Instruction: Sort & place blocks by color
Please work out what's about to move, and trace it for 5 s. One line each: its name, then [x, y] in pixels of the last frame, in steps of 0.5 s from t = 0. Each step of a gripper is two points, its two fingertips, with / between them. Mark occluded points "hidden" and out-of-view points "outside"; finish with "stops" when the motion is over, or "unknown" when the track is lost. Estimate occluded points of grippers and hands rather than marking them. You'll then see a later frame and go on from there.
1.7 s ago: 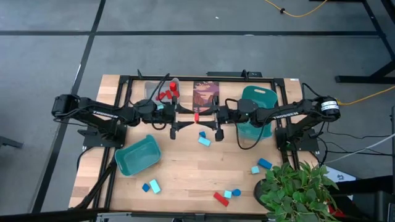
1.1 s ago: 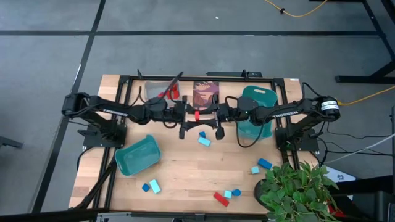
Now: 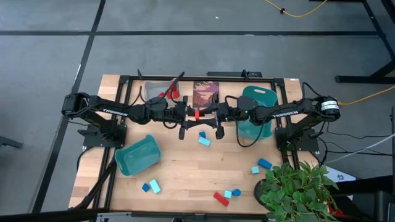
short red block: [197, 115] [194, 112] [192, 110] [184, 108] [169, 107] [164, 95] [161, 79] [161, 80] [164, 87] [165, 91] [168, 95]
robot's left gripper: [205, 116]/[204, 121] [205, 116]/[204, 121] [202, 113]/[202, 118] [188, 106]/[188, 111] [176, 108]/[176, 113] [175, 104]/[175, 110] [167, 78]/[170, 82] [159, 86]/[162, 88] [160, 95]/[163, 97] stops
robot's right gripper: [197, 121]/[196, 115] [197, 123]/[196, 114] [200, 122]/[199, 109] [220, 116]/[220, 102] [231, 119]/[230, 104] stops

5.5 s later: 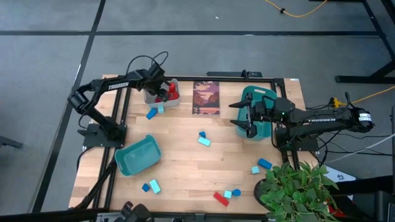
robot's left gripper: [160, 93]/[164, 96] [173, 75]/[176, 80] [174, 96]/[174, 103] [172, 106]/[170, 114] stops
robot's right gripper: [230, 121]/[229, 106] [230, 120]/[229, 106] [230, 120]/[229, 106] [230, 120]/[229, 106] [229, 117]/[229, 103] [218, 140]/[214, 128] [215, 180]/[208, 169] [210, 193]/[209, 191] [215, 201]/[215, 201] [220, 196]/[220, 196] [219, 198]/[219, 197]

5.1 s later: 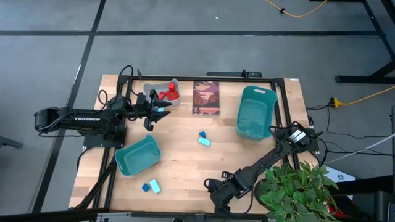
long red block: hidden hidden hidden hidden hidden hidden hidden hidden [212, 162] [210, 135] [205, 117]
robot's left gripper: [172, 104]/[171, 111] [172, 104]/[171, 111] [172, 104]/[171, 111] [172, 104]/[171, 112] [172, 104]/[171, 112] [172, 104]/[171, 111] [172, 104]/[171, 111] [172, 105]/[171, 112] [172, 105]/[171, 112] [173, 105]/[172, 112] [180, 106]/[180, 114]
robot's right gripper: [218, 199]/[219, 197] [218, 201]/[219, 194] [218, 202]/[219, 193] [218, 202]/[220, 194] [218, 200]/[220, 192] [219, 197]/[220, 192] [218, 194]/[218, 190] [212, 179]/[211, 175] [211, 166]/[211, 161] [209, 135]/[208, 130] [205, 117]/[204, 113]

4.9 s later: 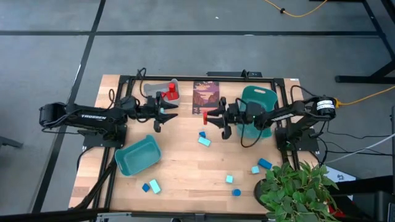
long red block: [205, 118] [201, 116] [197, 115] [197, 115] [196, 114] [196, 114] [196, 114] [196, 113] [196, 113] [194, 112] [192, 111]
robot's left gripper: [178, 107]/[178, 114] [182, 106]/[182, 114] [192, 108]/[192, 117] [200, 112]/[199, 122] [201, 111]/[200, 121] [201, 113]/[201, 123] [201, 111]/[201, 121] [201, 114]/[201, 119] [201, 115]/[201, 119] [201, 114]/[201, 118] [197, 111]/[197, 115]
robot's right gripper: [205, 119]/[204, 115] [205, 116]/[205, 112] [196, 117]/[196, 112] [196, 116]/[195, 112] [196, 116]/[195, 112] [196, 116]/[195, 112] [196, 116]/[195, 112] [196, 116]/[195, 112] [196, 118]/[195, 112] [196, 120]/[195, 110] [204, 118]/[202, 106]

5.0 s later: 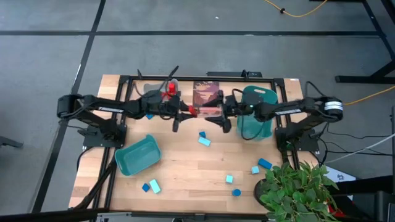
long red block: [192, 111] [167, 107] [165, 107] [161, 81] [161, 85] [164, 89] [165, 91] [164, 93] stops
robot's left gripper: [197, 111]/[197, 115] [172, 106]/[172, 111] [170, 106]/[170, 110] [165, 80]/[168, 83] [157, 91]/[160, 94] [160, 95]/[163, 97] [160, 96]/[163, 98] [159, 95]/[163, 98] [158, 93]/[163, 96] [170, 79]/[174, 83] [170, 96]/[170, 104]
robot's right gripper: [204, 118]/[202, 106] [231, 122]/[228, 109] [231, 122]/[228, 109] [231, 121]/[228, 108] [230, 122]/[228, 109] stops

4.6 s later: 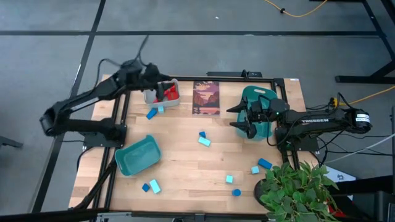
long light blue block: [204, 141] [204, 141] [204, 141] [204, 141] [204, 141] [204, 141] [204, 141] [204, 140] [210, 146] [215, 137] [219, 128]
robot's left gripper: [171, 78]/[174, 84] [169, 102]/[169, 110] [167, 112]/[166, 120] [167, 111]/[166, 119] [167, 109]/[166, 117] stops
robot's right gripper: [229, 123]/[226, 111] [229, 123]/[227, 111] [229, 123]/[227, 111] [228, 122]/[226, 110] [215, 143]/[216, 131] [207, 148]/[211, 137] [205, 148]/[209, 139] [207, 146]/[209, 142] [212, 149]/[213, 145] [225, 147]/[225, 142] [220, 133]/[220, 128]

